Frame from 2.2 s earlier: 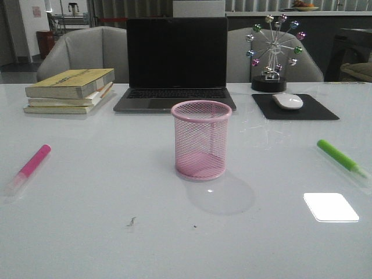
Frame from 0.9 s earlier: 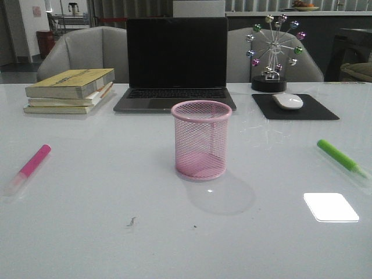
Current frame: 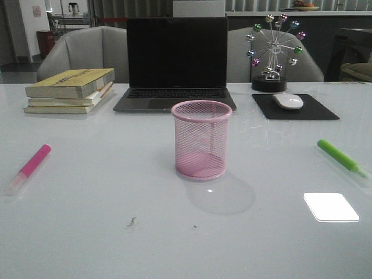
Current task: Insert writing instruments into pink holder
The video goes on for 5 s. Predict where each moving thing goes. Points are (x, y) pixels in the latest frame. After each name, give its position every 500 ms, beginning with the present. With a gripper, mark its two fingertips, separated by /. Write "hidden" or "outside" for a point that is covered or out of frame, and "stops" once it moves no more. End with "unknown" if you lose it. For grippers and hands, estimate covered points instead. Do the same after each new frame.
green highlighter pen: (344, 159) (344, 159) (344, 159) (344, 159) (344, 159) (344, 159) (344, 159) (344, 159) (348, 160) (324, 126) (269, 70)
robot's right gripper: outside outside outside (348, 82)/outside (338, 128)/(370, 130) (330, 147)/(360, 148) (333, 164)/(363, 165) (336, 167)/(363, 168) (344, 171)/(362, 172) (318, 145)/(335, 146) (268, 50)/(284, 50)

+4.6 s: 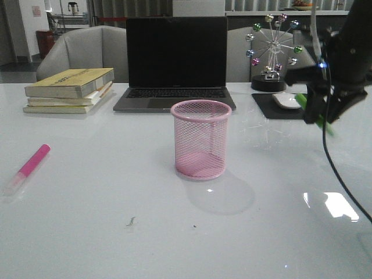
green highlighter pen: (316, 115) (257, 58) (207, 64) (200, 92) (198, 116) (195, 130) stops
robot's left gripper: outside outside outside outside outside outside outside outside outside (10, 94)/(39, 90) (18, 135)/(45, 131)
robot's right gripper: (307, 120)/(323, 121) (255, 48)/(271, 48) (194, 62)/(210, 61) (191, 94)/(206, 92) (190, 74)/(217, 72) (338, 3)/outside outside outside outside stops

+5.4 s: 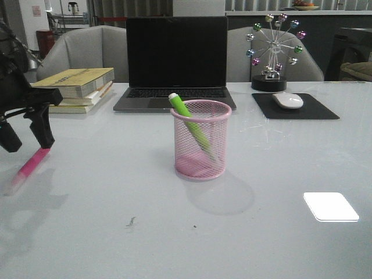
pink highlighter pen: (28, 169) (28, 169) (28, 169) (20, 169) (30, 147) (91, 57) (165, 23) (196, 60) (214, 96) (212, 123) (207, 131)
robot's left gripper: (20, 148)/(46, 145) (26, 164)/(52, 161) (24, 171)/(49, 168) (17, 179)/(32, 178) (31, 157)/(42, 157) (91, 44)/(101, 44) (178, 3)/(189, 2) (212, 42)/(224, 42) (217, 88)/(229, 89) (212, 81)/(237, 83) outside

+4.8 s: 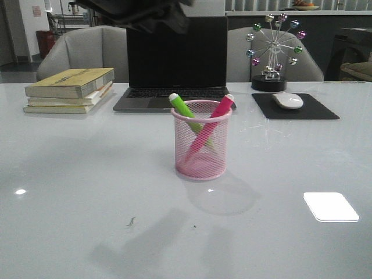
robot's left gripper: (163, 29)/(188, 28) outside outside outside outside outside outside outside outside outside outside

